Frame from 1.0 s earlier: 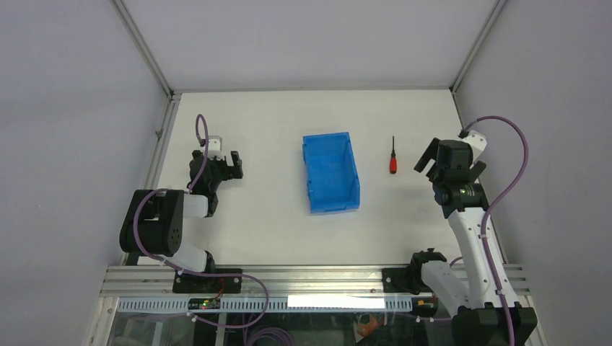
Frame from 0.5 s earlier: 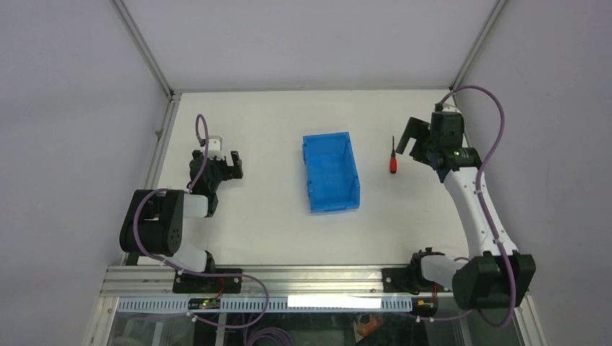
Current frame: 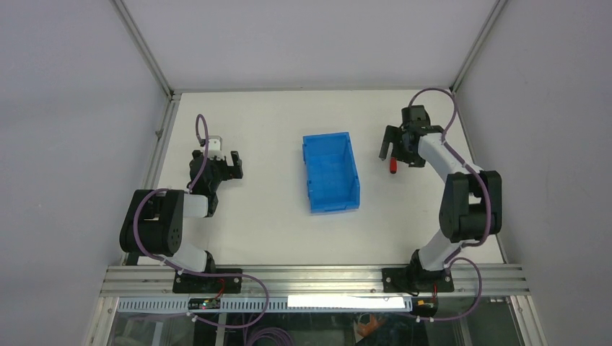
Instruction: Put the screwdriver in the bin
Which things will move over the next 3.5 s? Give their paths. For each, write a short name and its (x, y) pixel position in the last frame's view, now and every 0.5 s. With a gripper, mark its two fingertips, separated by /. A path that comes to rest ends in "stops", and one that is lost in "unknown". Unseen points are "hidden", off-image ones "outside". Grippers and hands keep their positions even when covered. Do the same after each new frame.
red-handled screwdriver: (393, 157) (393, 157) (405, 137) (371, 144) (330, 159) (326, 182) stops
robot's right gripper: (384, 158)/(410, 164) (395, 165)/(396, 165) (403, 146)/(407, 147) (367, 139)/(371, 139) (332, 169)/(337, 168) (328, 191)/(336, 188) (320, 165)/(342, 160) (410, 136)/(441, 145)

